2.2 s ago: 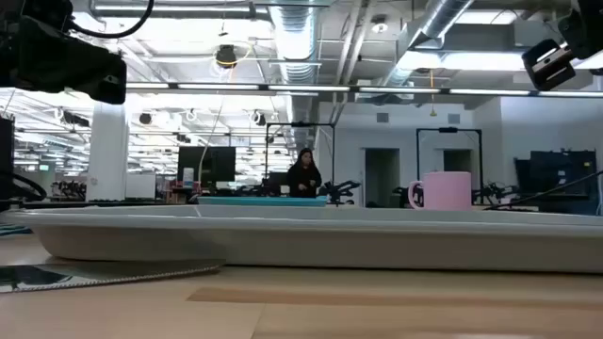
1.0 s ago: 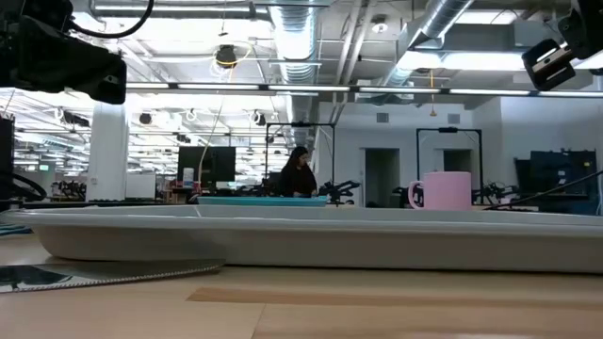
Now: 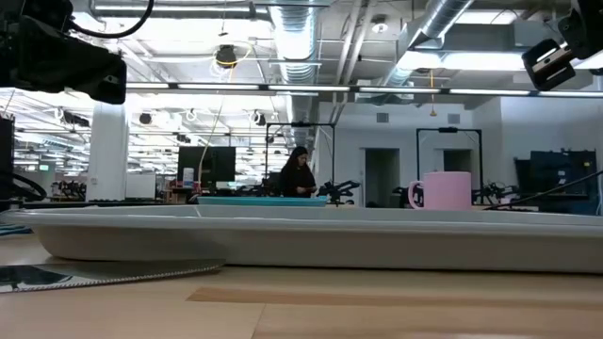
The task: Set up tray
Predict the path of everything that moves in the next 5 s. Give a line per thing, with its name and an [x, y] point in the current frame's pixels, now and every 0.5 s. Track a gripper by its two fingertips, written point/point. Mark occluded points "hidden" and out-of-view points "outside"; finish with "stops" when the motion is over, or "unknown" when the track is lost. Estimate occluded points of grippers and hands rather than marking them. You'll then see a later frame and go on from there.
robot's left gripper: [114, 58]/[105, 55] [114, 58]/[105, 55] [114, 58]/[105, 55] [127, 59]/[120, 57] outside outside outside [146, 11]/[140, 6] [150, 13]/[148, 3] [157, 29]/[160, 24] [159, 36]/[162, 33]
robot's right gripper: outside outside outside outside outside outside/[533, 1] outside outside outside [455, 17]/[454, 28] [416, 71]/[418, 75]

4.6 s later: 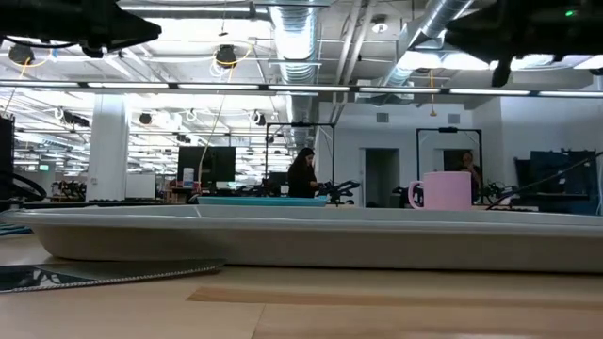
pink mug: [444, 192] [444, 192] [444, 192] [444, 192] [444, 192] [444, 192] [450, 192] [461, 178] [466, 151] [469, 163] [472, 184]
robot's left gripper: [158, 31]/[161, 27] [159, 37]/[162, 34] [159, 36]/[162, 33] [159, 36]/[162, 33] [160, 31]/[163, 27] [159, 27]/[162, 22] stops
robot's right gripper: [444, 27]/[443, 37] [413, 77]/[417, 80] [413, 95]/[419, 98] [428, 117]/[439, 116] [428, 170]/[440, 168] [425, 160]/[435, 157] [438, 189]/[447, 185] [453, 165]/[454, 164] [447, 139]/[448, 139] [465, 136]/[465, 136] [464, 182]/[464, 181]

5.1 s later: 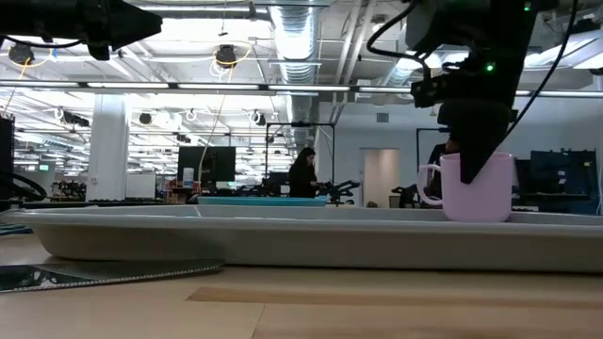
robot's left gripper: [161, 24]/[162, 18] [161, 24]/[162, 18] [161, 25]/[162, 19] [161, 25]/[162, 19] [162, 28]/[163, 22] [161, 30]/[163, 22] outside [218, 46]/[225, 44] [268, 155]/[272, 153] [300, 180]/[304, 179] [303, 188]/[307, 187]
robot's right gripper: [462, 182]/[463, 182] [463, 186]/[465, 184] [442, 158]/[445, 157] [415, 116]/[417, 117] [379, 96]/[384, 94] [417, 58]/[419, 55] [450, 84]/[455, 83] [415, 38]/[419, 40] [407, 54]/[411, 56] [403, 56]/[407, 59] [403, 57]/[407, 59]

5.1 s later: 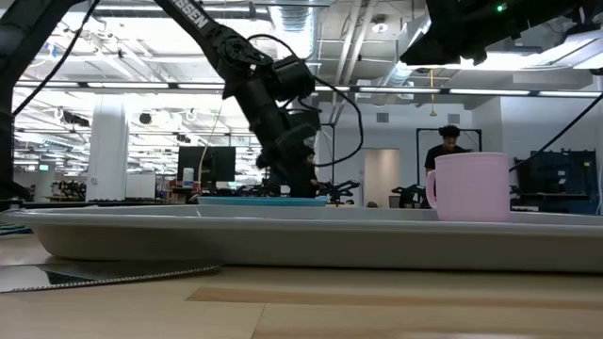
teal plate: [263, 203] [271, 199] [279, 196] [305, 187] [333, 188] [340, 203] [340, 211] [340, 211] [340, 211] [368, 212] [420, 212]
robot's left gripper: [306, 191]/[310, 190] [305, 207]/[309, 208] [302, 208]/[302, 208] [301, 170]/[301, 170] [284, 189]/[282, 189] [300, 175]/[296, 176] [332, 146]/[331, 147] [208, 138]/[208, 138] [232, 198]/[232, 198] [256, 221]/[256, 221] [303, 194]/[303, 194]
robot's right gripper: [403, 57]/[407, 59] [403, 56]/[407, 58] [403, 57]/[407, 58] [403, 57]/[407, 59] [403, 59]/[407, 61] [402, 65]/[406, 66] [402, 66]/[406, 67] [402, 63]/[406, 65] [401, 61]/[406, 62] [401, 63]/[405, 64] [402, 73]/[405, 74]

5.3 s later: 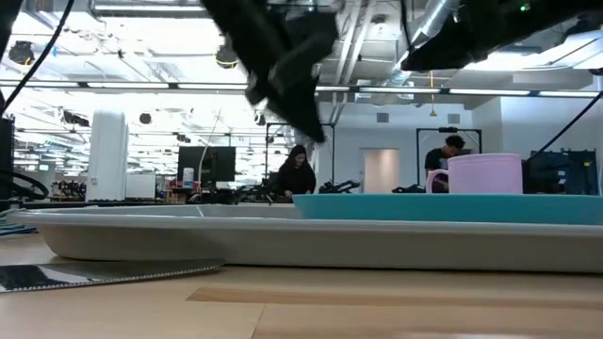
pink mug: [481, 190] [481, 190] [481, 190] [481, 190] [481, 190] [480, 190] [478, 190] [469, 190] [460, 190] hidden hidden
teal plate: [450, 213] [450, 213] [450, 213] [450, 213] [450, 213] [450, 213] [446, 213] [432, 212] [418, 211] stops
magenta bowl: hidden hidden hidden hidden hidden hidden hidden hidden [418, 105] [424, 126] [430, 148]
robot's left gripper: [326, 139]/[326, 139] [300, 83]/[300, 84] [298, 82]/[301, 88] [304, 79]/[305, 86] [326, 69]/[326, 78] [328, 73]/[328, 81] [328, 74]/[329, 82] [319, 27]/[322, 35] outside outside outside
robot's right gripper: [403, 66]/[403, 66] [457, 34]/[447, 38] outside outside outside outside outside [557, 102]/[556, 102] [434, 120]/[434, 120] [438, 178]/[439, 178] [422, 169]/[422, 170]

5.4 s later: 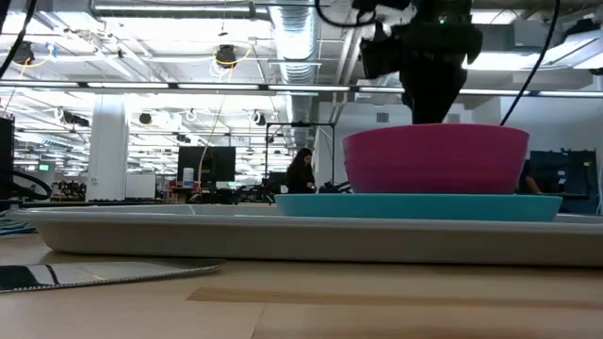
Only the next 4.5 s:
magenta bowl: [435, 166] [435, 166] [435, 166] [424, 166] [413, 167] [406, 168] stops
robot's left gripper: outside outside outside outside outside outside outside outside [183, 19]/[180, 18] [105, 130]/[117, 122]
robot's right gripper: [416, 152]/[416, 153] [386, 141]/[386, 142] [369, 184]/[369, 184] [365, 185]/[365, 185] [363, 184]/[363, 184] [377, 167]/[377, 167] [413, 28]/[413, 28] [472, 43]/[472, 43] [468, 40]/[468, 40] [462, 50]/[462, 50]

